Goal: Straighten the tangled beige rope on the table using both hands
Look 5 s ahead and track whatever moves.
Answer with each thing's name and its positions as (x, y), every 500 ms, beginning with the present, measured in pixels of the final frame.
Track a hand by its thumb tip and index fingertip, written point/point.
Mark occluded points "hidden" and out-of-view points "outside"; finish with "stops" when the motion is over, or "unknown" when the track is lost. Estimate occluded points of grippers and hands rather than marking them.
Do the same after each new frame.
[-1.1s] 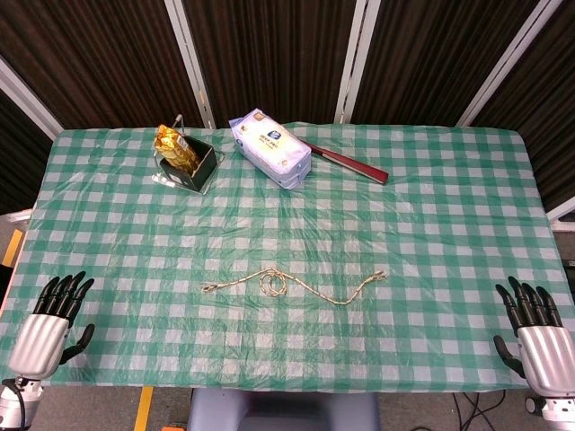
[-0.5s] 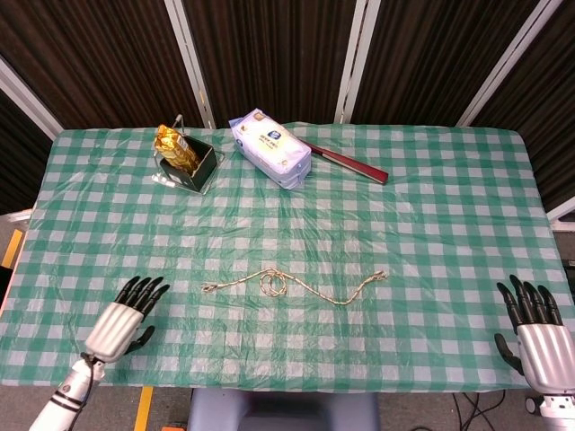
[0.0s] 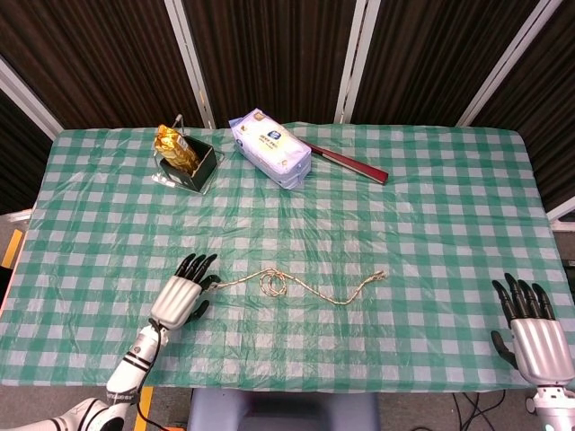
left robot hand: (208, 302)/(218, 280) (212, 290)/(219, 277) (214, 289)/(218, 281) (214, 289)/(215, 284) (211, 291)/(211, 286) (206, 292)/(207, 287) (201, 291)/(202, 286) (201, 290)/(202, 284) (200, 288)/(201, 283) (194, 285)/(194, 280) (172, 275)/(173, 269)
right robot hand: (494, 332)/(494, 281) (497, 331)/(497, 280) (497, 331)/(498, 280) (496, 331)/(497, 281) (481, 325)/(477, 275) (435, 305)/(425, 268) (371, 282)/(364, 270) (366, 280)/(361, 272) (368, 280)/(364, 273) (383, 276)/(379, 268) (424, 268)/(421, 261)

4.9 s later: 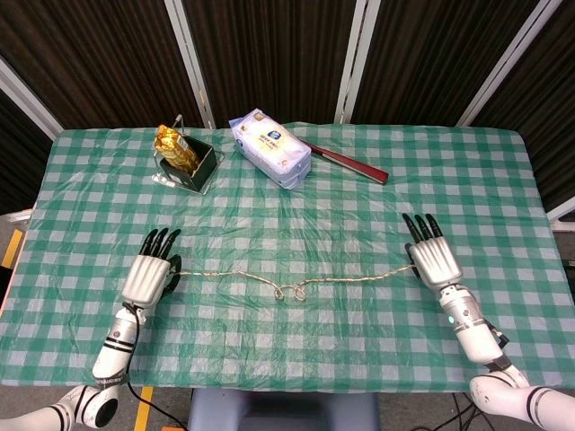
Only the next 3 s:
beige rope: (294, 281) (307, 273) (312, 274) (312, 277) (320, 275) stops
left robot hand: (177, 276)/(178, 270) (155, 270)/(155, 265) (150, 270)/(151, 265) (152, 273)/(153, 268) (164, 280)/(171, 251) (151, 280)/(156, 241) (125, 304)/(128, 259)
right robot hand: (415, 268)/(411, 261) (461, 268)/(459, 262) (473, 274)/(472, 268) (473, 277)/(471, 271) (471, 281)/(469, 275) (476, 287)/(472, 248) (495, 313)/(499, 256)

